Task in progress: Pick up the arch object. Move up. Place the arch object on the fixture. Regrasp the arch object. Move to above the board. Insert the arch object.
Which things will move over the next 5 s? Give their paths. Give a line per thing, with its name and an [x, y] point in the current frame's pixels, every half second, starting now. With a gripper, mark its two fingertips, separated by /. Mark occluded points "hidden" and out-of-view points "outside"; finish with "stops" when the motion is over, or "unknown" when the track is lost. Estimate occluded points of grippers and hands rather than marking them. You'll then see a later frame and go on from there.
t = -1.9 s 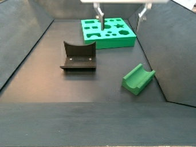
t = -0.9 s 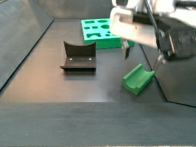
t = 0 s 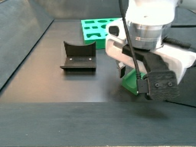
green arch block: [138, 79] [139, 80] [140, 80] [140, 79] [141, 76] [143, 68] [145, 59] [149, 48] [146, 31] [128, 12] [111, 3]
gripper: [123, 77]/[146, 90] [123, 80]/[145, 93] [130, 84]/[140, 89] [130, 82]/[140, 88] [130, 81]/[140, 87] [133, 73]/[144, 79] [134, 64]/[146, 70] [138, 52]/[151, 58] [142, 37]/[157, 43] [118, 17]/[132, 20] [103, 8]/[116, 9]

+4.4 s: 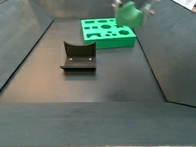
green arch block: [131, 15] [114, 2] [102, 5] [91, 8] [84, 12] [80, 18] hidden [78, 52] stops
gripper: [123, 21]/[136, 24] [105, 9]/[118, 10] [93, 6]/[105, 7] [84, 17]/[97, 17] [79, 19]/[91, 19] [73, 22]/[85, 22] [75, 42]/[86, 41] [75, 56]/[85, 56] [70, 60]/[88, 59] [65, 49]/[89, 49] [63, 34]/[88, 34]

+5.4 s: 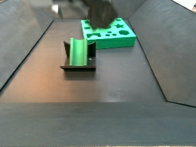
green arch block: [78, 52] [78, 52] [78, 52] [78, 52] [78, 52] [78, 52] [78, 52] [78, 52] [79, 52] [80, 52] [84, 43]
gripper: [62, 17]/[88, 17] [64, 4]/[89, 3] [64, 6]/[90, 4] [64, 6]/[90, 4] [64, 5]/[91, 4] [64, 4]/[91, 2] [65, 12]/[92, 9] [69, 32]/[93, 30] [70, 46]/[92, 44] [74, 49]/[87, 48] [79, 41]/[89, 40]

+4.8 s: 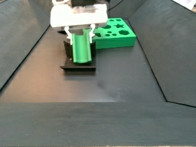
green arch block: [81, 48] [87, 34] [92, 19] [99, 5] hidden hidden hidden hidden hidden hidden hidden
gripper: [77, 46]/[87, 45] [82, 31]/[93, 30] [87, 13]/[99, 12] outside outside outside outside outside outside outside outside

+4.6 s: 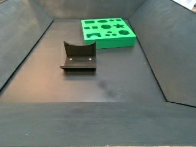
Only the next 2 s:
green arch block: hidden hidden [94, 14] [94, 23] [93, 23]
gripper: outside outside [88, 11]/[97, 11] [89, 20]/[97, 19] [88, 21]/[97, 20]

